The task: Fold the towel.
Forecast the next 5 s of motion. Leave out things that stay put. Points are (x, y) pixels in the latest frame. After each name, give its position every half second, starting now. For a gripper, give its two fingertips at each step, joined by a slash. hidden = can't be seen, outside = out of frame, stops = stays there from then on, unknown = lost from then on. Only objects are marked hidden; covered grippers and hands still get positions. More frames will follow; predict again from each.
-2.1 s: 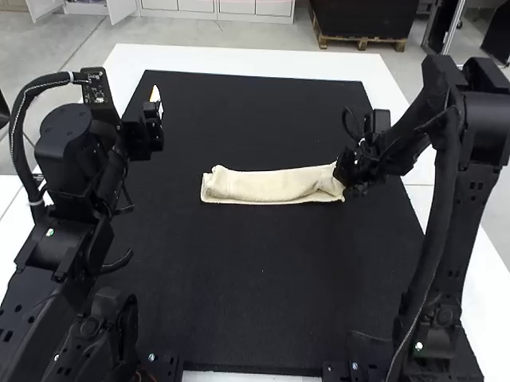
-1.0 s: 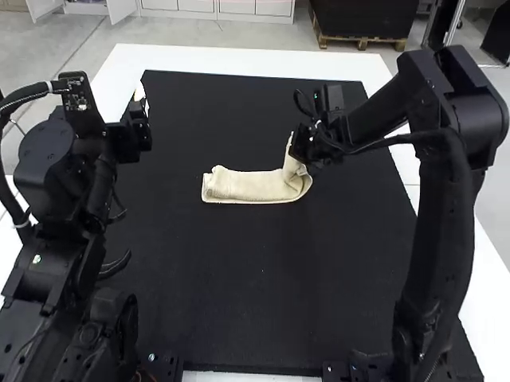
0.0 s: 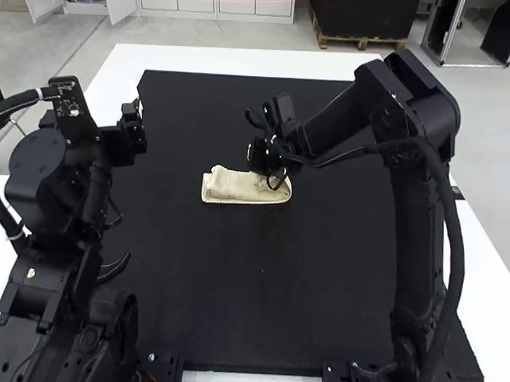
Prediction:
robot's left gripper: (81, 94)/(131, 85) (83, 97)/(132, 88) (84, 99)/(133, 91) (84, 100)/(133, 91) (84, 100)/(133, 91) (85, 103)/(135, 95) stops
robot's right gripper: (250, 158)/(250, 158) (231, 165)/(231, 165) (224, 164)/(224, 164) (218, 166)/(222, 166) (208, 154)/(224, 155) (204, 145)/(221, 146) (233, 111)/(233, 111) (242, 140)/(242, 140) (229, 145)/(229, 145) (232, 164)/(232, 164) (227, 175)/(227, 175)

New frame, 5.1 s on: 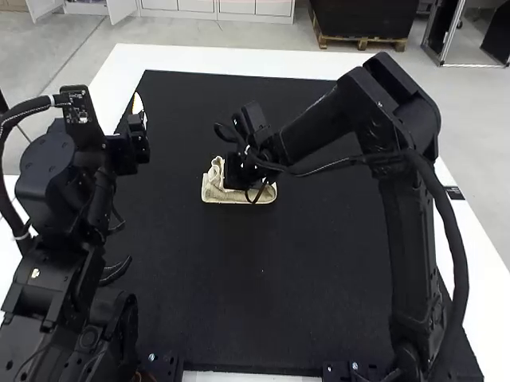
robot's right gripper: (226, 174)/(227, 174) (225, 184)/(225, 184) (219, 179)/(219, 179) (215, 179)/(215, 179) (210, 176)/(210, 176) (202, 177)/(202, 177) (202, 182)/(202, 182) (196, 170)/(196, 170) (187, 135)/(187, 135) (265, 13)/(265, 13) outside

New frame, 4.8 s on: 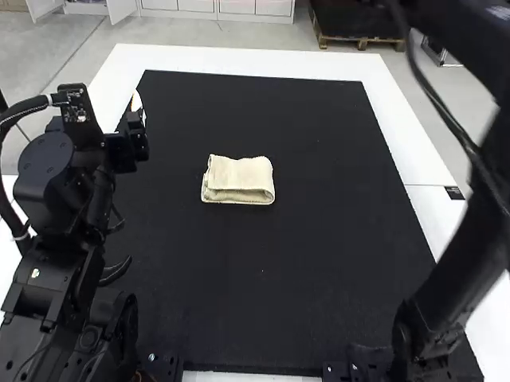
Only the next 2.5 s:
robot's left gripper: (86, 103)/(135, 95) (85, 102)/(134, 94) (77, 86)/(128, 77) (115, 130)/(159, 131) (132, 161)/(172, 164) (131, 163)/(171, 165)
robot's right gripper: outside (433, 25)/(433, 25) (444, 102)/(444, 102) (418, 138)/(418, 138) (390, 177)/(392, 177) (377, 179)/(416, 181)

